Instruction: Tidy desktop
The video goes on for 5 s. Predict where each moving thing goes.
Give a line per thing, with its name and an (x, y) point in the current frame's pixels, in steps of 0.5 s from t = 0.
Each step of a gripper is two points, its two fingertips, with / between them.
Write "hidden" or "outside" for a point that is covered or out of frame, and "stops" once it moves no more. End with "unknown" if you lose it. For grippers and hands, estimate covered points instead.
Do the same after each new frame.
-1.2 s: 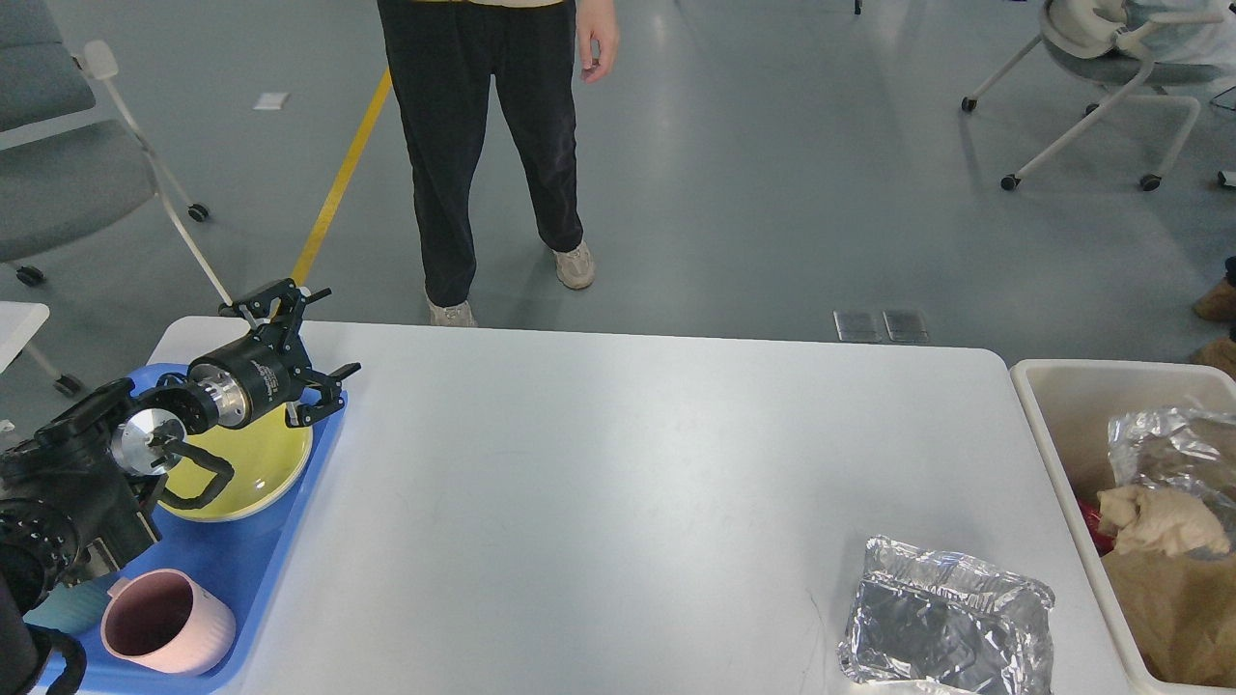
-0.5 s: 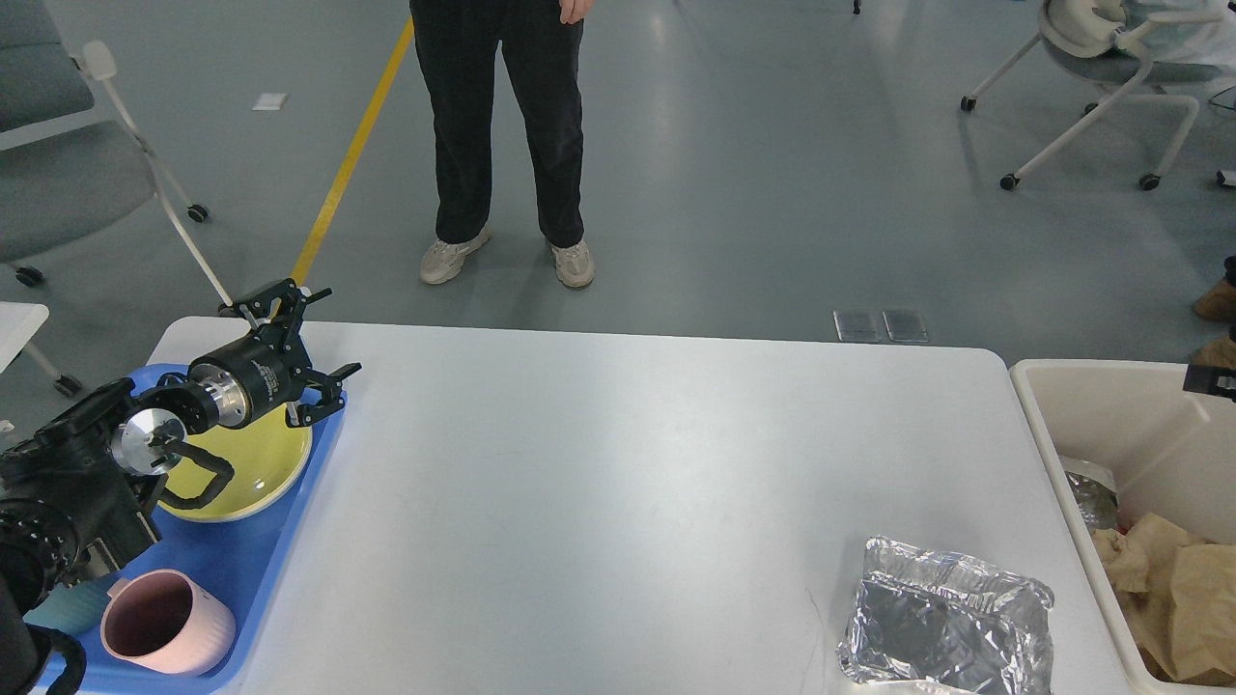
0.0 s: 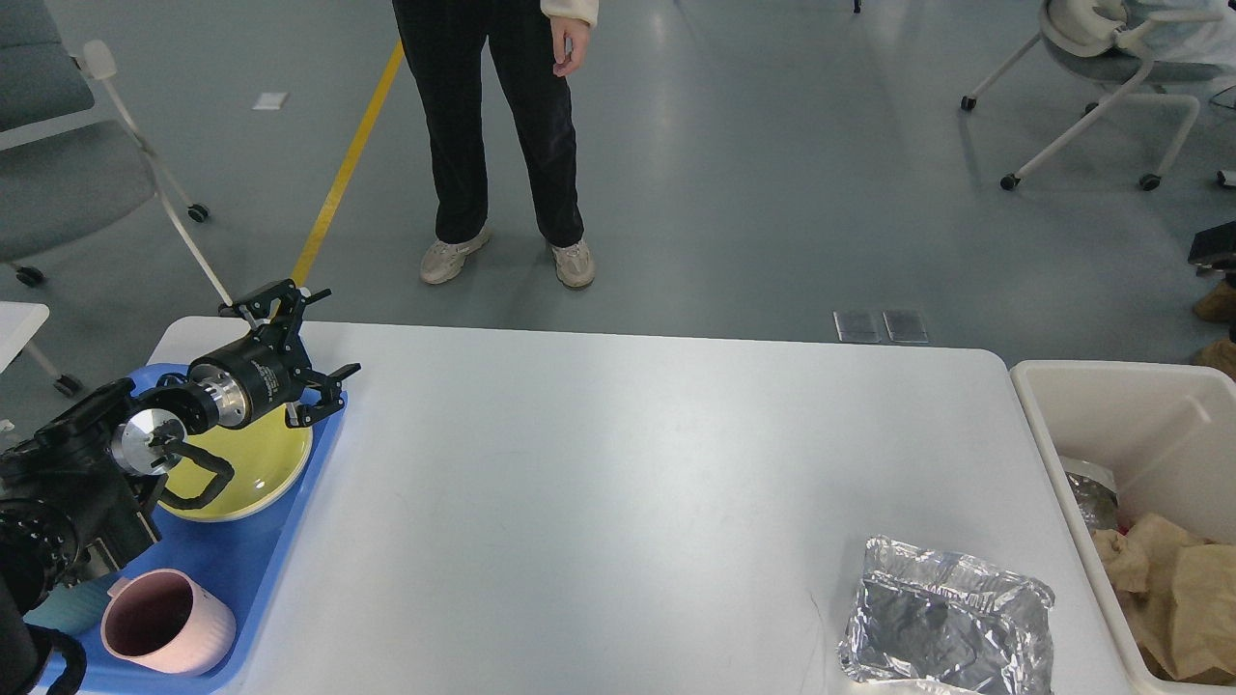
aluminium foil tray: (948, 624) (948, 624) (948, 624) (948, 624) (948, 624) (948, 624) (948, 624) (948, 624) (948, 634) (939, 534) (959, 286)
robot's right gripper: (1203, 266)/outside (1109, 221)/(1214, 251) (872, 234)/(963, 251) (832, 391)/(911, 400) (935, 497)/(1013, 515) (1030, 537)/(1115, 564) (1029, 576)/(1113, 606) (1028, 620)/(1083, 642) (1049, 672)/(1049, 672) (1043, 592)/(1043, 592) (1085, 272)/(1085, 272)

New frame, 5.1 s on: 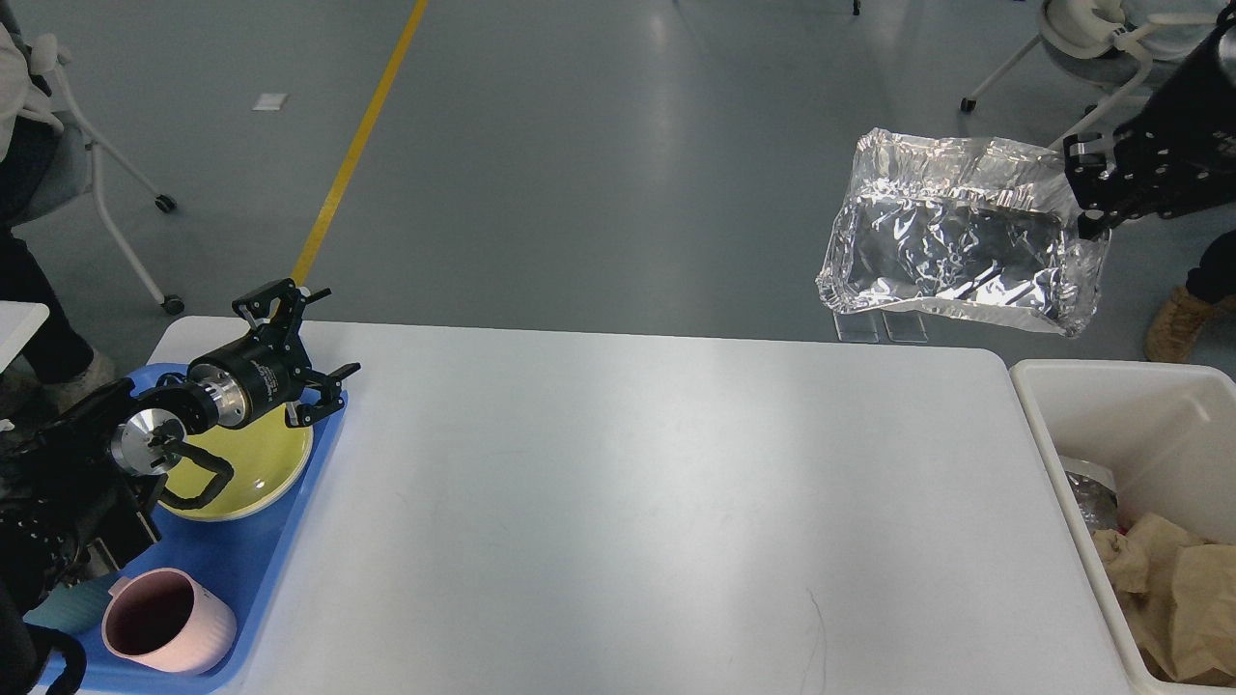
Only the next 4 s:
aluminium foil tray: (964, 234) (1130, 314) (1197, 374) (1182, 426) (1173, 479) (1159, 547) (1139, 604) stops
robot's right gripper: (1082, 232)/(1082, 232) outside outside outside outside outside outside (1126, 217)/(1198, 262) (908, 114)/(919, 192)

